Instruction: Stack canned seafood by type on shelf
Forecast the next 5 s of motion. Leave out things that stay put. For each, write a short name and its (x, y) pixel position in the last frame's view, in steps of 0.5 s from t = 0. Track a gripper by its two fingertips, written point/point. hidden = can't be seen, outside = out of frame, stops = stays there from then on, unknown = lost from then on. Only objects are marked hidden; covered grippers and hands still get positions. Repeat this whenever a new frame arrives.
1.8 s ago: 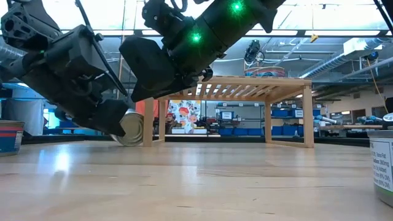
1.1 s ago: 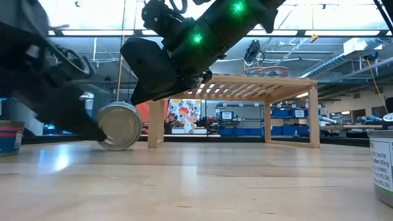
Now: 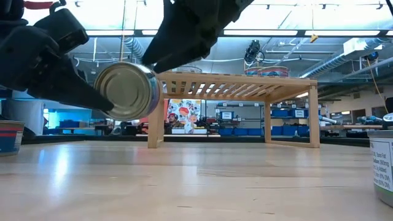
blue and pink tuna can: (127, 91) (132, 83) (136, 74) (148, 51) (200, 33) (253, 34) (267, 48) (270, 54) (273, 58) (270, 59) (268, 60)
robot's left gripper: (113, 108)/(111, 107) (117, 102)/(115, 99) (125, 94)/(123, 88) (127, 91)/(125, 80) (127, 92)/(124, 79) (127, 92)/(124, 79) (127, 92)/(124, 80) stops
robot's right gripper: (145, 62)/(156, 71) (131, 60)/(146, 70) (133, 60)/(142, 65) (142, 44)/(149, 50) (209, 20)/(213, 17) (252, 37)/(252, 26) (269, 57)/(267, 46) (273, 68)/(271, 55) (269, 71)/(266, 55) (262, 70)/(262, 60) (258, 71)/(260, 62)

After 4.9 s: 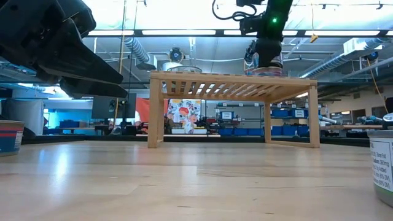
blue and pink tuna can: (268, 60) (267, 60) (266, 60) (265, 60) (264, 61) (263, 61) (262, 61) (258, 61) (251, 60) stops
wooden slatted shelf: (233, 110) (233, 110) (233, 110) (233, 110) (232, 110) (230, 111) (229, 112) (223, 112) (215, 112) stops
blue and pink tuna can: (267, 73) (266, 73) (265, 73) (265, 73) (264, 73) (263, 73) (262, 74) (258, 73) (251, 73) stops
green and white tuna can: (185, 73) (185, 73) (185, 73) (185, 73) (185, 74) (185, 75) (185, 76) (180, 76) (173, 76) stops
robot's left gripper: (126, 94)/(121, 80) (126, 94)/(121, 80) (126, 95)/(120, 80) (128, 97)/(130, 87) (159, 93)/(160, 93) (165, 103)/(165, 103) (164, 105)/(164, 105) (162, 107)/(162, 107) (162, 77)/(162, 77) (153, 59)/(153, 58) (151, 78)/(151, 78)
robot's right gripper: (260, 72)/(261, 63) (257, 69)/(260, 61) (251, 65)/(257, 59) (249, 59)/(254, 53) (258, 30)/(258, 30) (295, 62)/(295, 62) (312, 87)/(312, 87) (297, 95)/(297, 95) (291, 88)/(291, 88) (295, 67)/(295, 67) (285, 87)/(285, 87)

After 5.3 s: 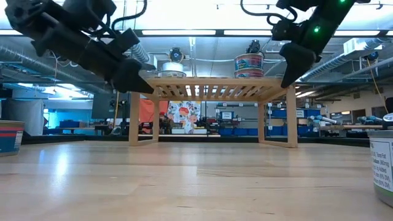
green and white tuna can: (386, 168) (386, 168) (386, 168) (348, 164) (268, 153) (231, 147) (230, 146) (229, 146) (228, 146) (220, 141) (203, 131)
robot's left gripper: (153, 90)/(153, 91) (152, 77)/(151, 77) (143, 67)/(143, 67) (143, 67)/(143, 67) (145, 63)/(145, 63) (160, 60)/(160, 58) (193, 103)/(197, 97) (204, 125)/(211, 120) (202, 140)/(208, 136) (204, 133)/(205, 133) (206, 89)/(206, 89)
robot's right gripper: (283, 88)/(283, 88) (285, 73)/(285, 74) (384, 73)/(382, 75) (339, 134)/(337, 135) (240, 134)/(240, 134) (215, 127)/(215, 127) (253, 92)/(253, 92) (274, 81)/(274, 81) stops

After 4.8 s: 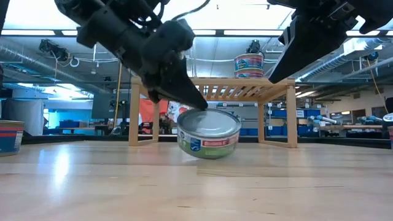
green and white tuna can: (209, 133) (195, 126) (204, 126) (207, 126) (208, 126) (206, 126) (209, 126) (208, 126) (213, 126) (218, 126) (223, 126)
robot's left gripper: (206, 107)/(206, 107) (202, 81)/(202, 81) (197, 79)/(198, 78) (190, 75)/(190, 75) (194, 80)/(194, 80) (193, 86)/(196, 88) (196, 102)/(200, 105) (198, 107)/(201, 110) (199, 109)/(201, 110) (200, 109)/(200, 110) (199, 107)/(199, 107)
robot's right gripper: (273, 82)/(273, 82) (269, 78)/(269, 78) (268, 77)/(268, 78) (267, 76)/(266, 76) (266, 75)/(265, 75) (266, 75)/(266, 76) (267, 76)/(266, 76) (267, 76)/(267, 77) (267, 76)/(267, 77) (267, 76)/(267, 77) (259, 91)/(259, 91)

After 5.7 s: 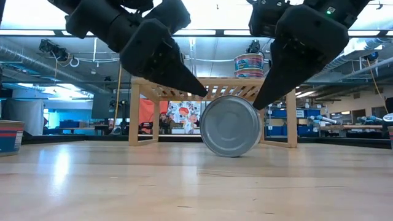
green and white tuna can: (231, 126) (230, 126) (229, 126) (227, 126) (212, 100) (198, 73) (184, 47) (177, 59) (175, 62) (173, 66) (172, 66)
robot's left gripper: (205, 94)/(206, 95) (214, 97)/(210, 95) (218, 93)/(212, 92) (230, 108)/(223, 110) (227, 107)/(223, 108) (212, 63)/(210, 60) (178, 40)/(183, 36) (170, 59)/(174, 53) (166, 64)/(174, 56) (160, 56)/(168, 49) (182, 43)/(183, 40)
robot's right gripper: (257, 109)/(258, 109) (255, 107)/(256, 108) (253, 106)/(254, 107) (253, 105)/(253, 106) (254, 106)/(253, 107) (265, 96)/(263, 97) (265, 90)/(262, 92) stops

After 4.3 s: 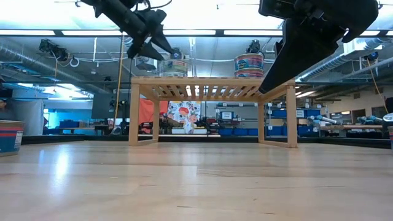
robot's left gripper: (165, 60)/(173, 53) (169, 47)/(173, 40) (195, 57)/(195, 57) (189, 73)/(190, 73) (180, 75)/(180, 75) (187, 67)/(187, 67) (185, 64)/(185, 64) (159, 53)/(159, 53) (153, 59)/(153, 59) stops
robot's right gripper: (265, 90)/(262, 92) (263, 90)/(261, 92) (261, 91)/(261, 91) (262, 92)/(262, 92) (262, 92)/(262, 92) (263, 92)/(263, 92) (273, 93)/(273, 93) (289, 106)/(289, 106) outside outside (345, 132)/(345, 132)

